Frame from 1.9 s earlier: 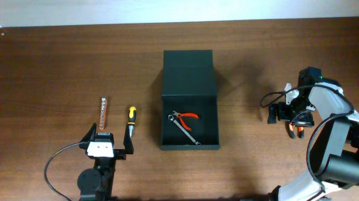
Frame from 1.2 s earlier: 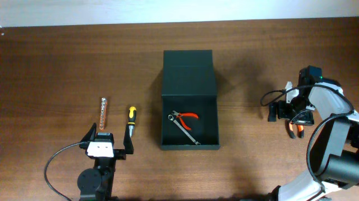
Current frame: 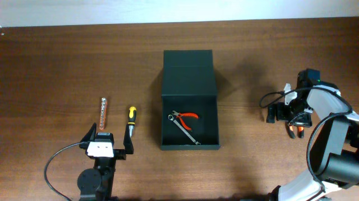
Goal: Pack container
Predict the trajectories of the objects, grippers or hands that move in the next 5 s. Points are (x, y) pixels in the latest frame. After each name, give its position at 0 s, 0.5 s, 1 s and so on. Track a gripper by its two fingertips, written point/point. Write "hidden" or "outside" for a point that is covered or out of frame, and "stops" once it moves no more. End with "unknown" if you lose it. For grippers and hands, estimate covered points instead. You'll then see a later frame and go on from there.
orange and black long-nose pliers: (296, 120) (296, 120) (293, 120) (290, 119) (284, 114) (276, 106) (255, 85) (215, 89) (187, 104) (185, 112) (189, 121)
robot's right gripper: (268, 121)/(292, 125) (267, 122)/(291, 125) (271, 122)/(287, 125) (274, 123)/(284, 124) (275, 122)/(281, 123) (271, 122)/(272, 122) (253, 94)/(253, 94) (214, 102)/(215, 102) (192, 118)/(192, 118) (192, 125)/(193, 123) (195, 135)/(196, 134)

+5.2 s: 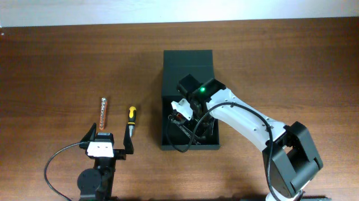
robot's left gripper: (95, 124)/(126, 125) (95, 124)/(126, 125) (95, 124)/(126, 125) (95, 124)/(126, 125) (95, 124)/(126, 125) (95, 124)/(126, 125) (98, 120)/(129, 124) (103, 93)/(132, 98) (112, 116)/(138, 116) (107, 121)/(133, 117) (114, 119)/(139, 118)
robot's right gripper: (194, 135)/(196, 134) (189, 137)/(197, 128) (192, 93)/(215, 79) (270, 69)/(301, 71) (287, 81)/(315, 89) (279, 94)/(306, 101) stops

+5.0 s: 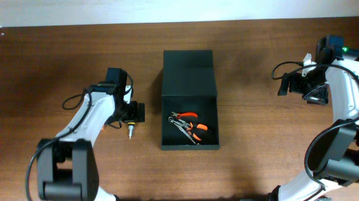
robot's left gripper: (114, 119)/(139, 118) (115, 114)/(140, 113) (114, 114)/(139, 113) (115, 117)/(139, 116) (118, 115)/(142, 114) (118, 115)/(142, 115) (118, 114)/(142, 115) (119, 115)/(144, 115) (120, 113)/(144, 113) (119, 117)/(143, 117) (125, 118)/(136, 118)

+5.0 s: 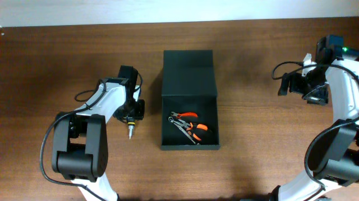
yellow and black screwdriver: (132, 122) (132, 119) (132, 101) (167, 89) (189, 102) (191, 115) (193, 116) (192, 112) stops
robot's left gripper: (125, 118)/(136, 118) (127, 117)/(134, 117) (127, 101)/(134, 101) (175, 83)/(181, 86) (191, 95)/(196, 99) (191, 109)/(196, 113) (187, 112)/(197, 119) (186, 99)/(206, 114) (147, 57)/(176, 68) (82, 53)/(117, 53) (60, 97)/(93, 91)

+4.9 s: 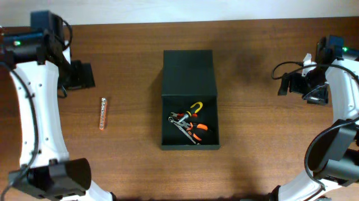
orange socket rail: (103, 113) (103, 113) (103, 113) (103, 113) (103, 113) (103, 113) (103, 113) (103, 113) (103, 113) (104, 113) (104, 85)
robot's left gripper: (57, 92)/(91, 86) (79, 98)/(108, 95) (81, 93)/(109, 94) (87, 104)/(113, 104) (91, 114)/(116, 112) (84, 123)/(109, 118) (89, 116)/(114, 114) (89, 117)/(114, 115) (95, 115)/(109, 114) (101, 114)/(103, 114) (98, 87)/(101, 87)

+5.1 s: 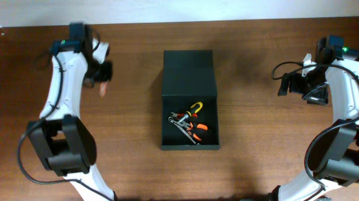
orange socket rail: (104, 78) (181, 82) (187, 109) (190, 113) (190, 117) (192, 118) stops
robot's left gripper: (105, 76)/(108, 76) (183, 84)/(185, 85) (186, 112)/(188, 113) (188, 113)/(190, 114) (186, 118)/(188, 120) (186, 111)/(193, 118) (170, 55)/(194, 73) (94, 51)/(129, 57) (77, 64)/(110, 60) (115, 79)/(132, 75) (136, 74)/(136, 74)
robot's right gripper: (279, 94)/(306, 102) (279, 94)/(306, 102) (279, 94)/(306, 102) (279, 94)/(306, 102) (279, 94)/(306, 102) (279, 94)/(306, 102) (279, 94)/(306, 102) (279, 94)/(306, 102) (279, 86)/(305, 93) (269, 68)/(289, 77) (251, 80)/(251, 80)

